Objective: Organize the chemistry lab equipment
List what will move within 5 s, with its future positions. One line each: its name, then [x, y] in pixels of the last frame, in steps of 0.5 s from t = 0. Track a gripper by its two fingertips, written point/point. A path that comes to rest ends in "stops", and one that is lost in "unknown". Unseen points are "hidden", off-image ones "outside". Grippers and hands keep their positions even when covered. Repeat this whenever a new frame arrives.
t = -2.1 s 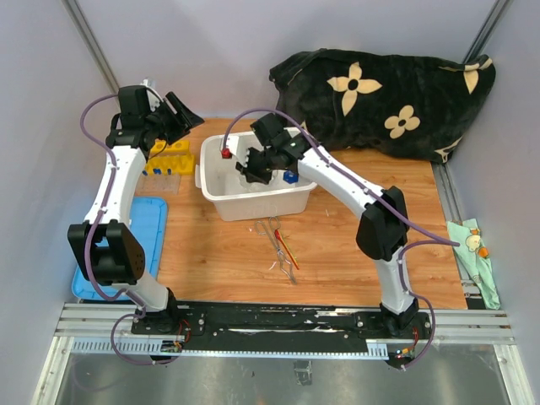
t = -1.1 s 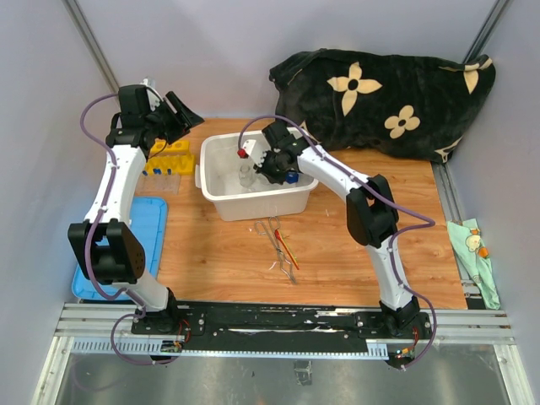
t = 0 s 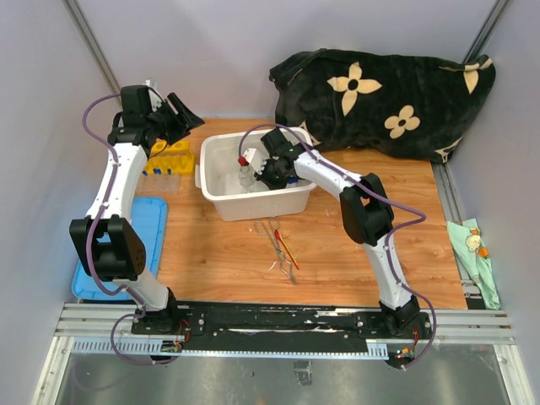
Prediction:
robot's right gripper: [272, 191]/[272, 191] [272, 194]/[272, 193] [272, 195]/[272, 195] [271, 197]/[273, 193] [271, 197]/[273, 193] [272, 179]/[274, 175] [297, 152]/[301, 147] [324, 242]/[327, 239] [298, 248]/[304, 242] [287, 244]/[291, 239] [284, 252]/[288, 247]

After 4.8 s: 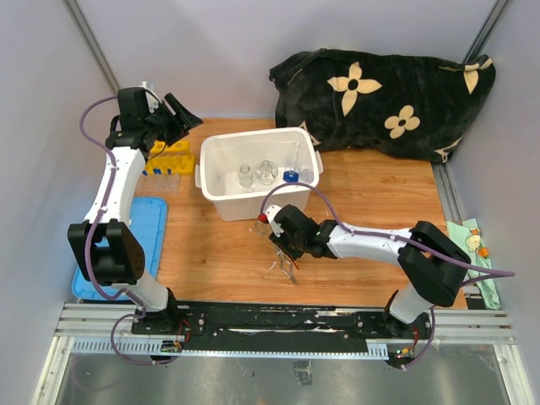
red plastic spoon: [286, 248] [285, 250] [293, 248] [290, 208] [267, 174] [255, 160] [259, 170] [265, 182] [270, 187] [273, 190] [274, 191]
robot's right gripper: [285, 251]/[289, 246] [281, 250]/[285, 246] [290, 247]/[291, 247] [294, 207]/[294, 207] [269, 180]/[269, 180] [257, 151]/[257, 151] [257, 169]/[257, 169] [265, 184]/[265, 184] [269, 188]/[269, 188] [270, 190]/[271, 190] [271, 193]/[271, 192]

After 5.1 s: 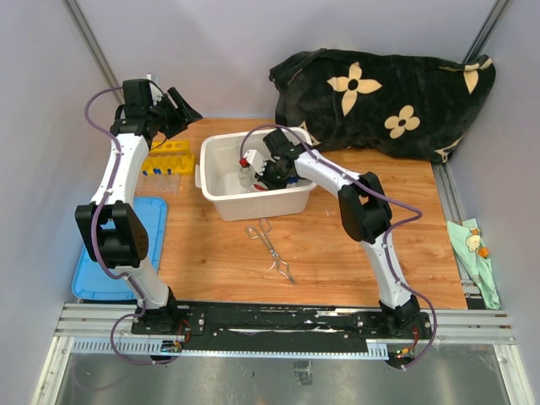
robot's left gripper: [187, 126]/[200, 116] [188, 126]/[201, 116] [189, 129]/[202, 118] [191, 128]/[203, 117] [192, 122]/[204, 111] [187, 121]/[200, 114] [180, 123]/[194, 116] [180, 124]/[195, 117] [198, 144]/[213, 145] [241, 224]/[252, 227] [240, 241]/[253, 244]
robot's right gripper: [271, 192]/[271, 192] [273, 195]/[275, 191] [274, 192]/[276, 185] [283, 158]/[288, 148] [304, 225]/[313, 213] [307, 259]/[317, 245] [300, 270]/[308, 255] [296, 276]/[301, 264] [293, 269]/[300, 256] [305, 274]/[316, 265] [287, 283]/[295, 273]

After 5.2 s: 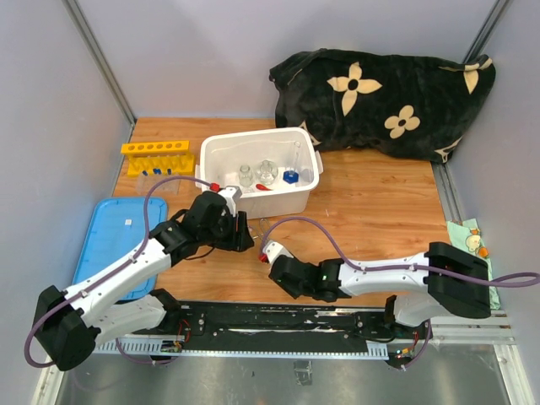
metal crucible tongs: [271, 249] [275, 251] [282, 254] [286, 256] [289, 260] [290, 260] stops
robot's left gripper: [241, 240]/[253, 242] [245, 240]/[258, 242] [249, 243]/[261, 245] [250, 247]/[262, 249] [257, 246]/[269, 249] [262, 244]/[273, 247] [266, 241]/[275, 244] [268, 238]/[277, 242] [275, 240]/[281, 243] [272, 246]/[278, 249] [274, 240]/[280, 243]
robot's right gripper: [286, 283]/[293, 274] [293, 281]/[294, 280] [314, 282]/[315, 282] [310, 291]/[310, 290] [318, 288]/[319, 287] [322, 286]/[323, 285] [322, 289]/[322, 288] [324, 290]/[324, 289] stops

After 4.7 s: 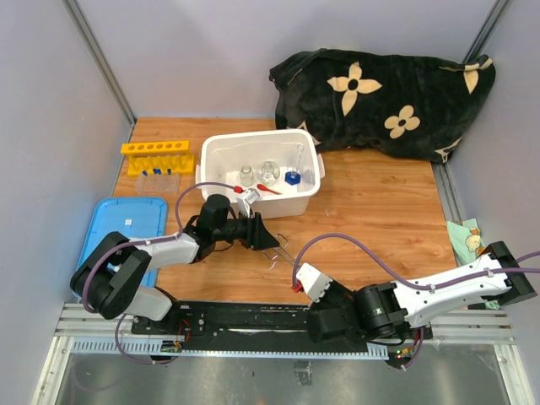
metal crucible tongs: [294, 262] [294, 262] [294, 262] [294, 263] [293, 265] [291, 270] [291, 274] [289, 275] [288, 274] [288, 273] [281, 278]
robot's left gripper: [273, 242]/[279, 245] [275, 238]/[281, 241] [271, 234]/[280, 238] [263, 237]/[273, 240] [257, 240]/[266, 243] [251, 266]/[258, 267] [254, 272]/[260, 272] [260, 263]/[263, 263] [261, 265]/[261, 264] [260, 265]/[260, 265] [257, 268]/[258, 268]
robot's right gripper: [326, 290]/[327, 289] [326, 290]/[327, 289] [326, 290]/[327, 289] [326, 290]/[327, 289] [327, 294]/[327, 293] [332, 300]/[333, 299] [332, 304]/[333, 303] [330, 305]/[331, 304] [331, 304]/[331, 303] [334, 300]/[335, 299] [332, 302]/[343, 289]

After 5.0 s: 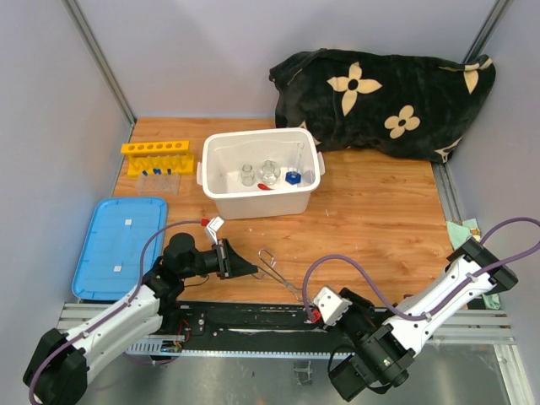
metal crucible tongs: [281, 278] [282, 279] [283, 278] [283, 278] [283, 278] [284, 276] [285, 275] [286, 273] [291, 241] [283, 172] [267, 130]
robot's left gripper: [257, 269]/[257, 268] [255, 269]/[255, 269] [255, 267]/[256, 267] [256, 266]/[256, 266] [256, 265]/[256, 265] [256, 265]/[256, 265] [256, 265]/[256, 265] [250, 257]/[261, 256] [237, 207]/[257, 209] [207, 119]/[229, 111] [205, 119]/[224, 107]
robot's right gripper: [332, 302]/[343, 288] [326, 293]/[344, 275] [317, 282]/[335, 265] [291, 292]/[299, 273] [289, 290]/[295, 276] [285, 284]/[290, 273] [282, 280]/[285, 275] [287, 275]/[287, 274] [295, 249]/[295, 248] [286, 165]/[287, 164] [272, 141]/[273, 140]

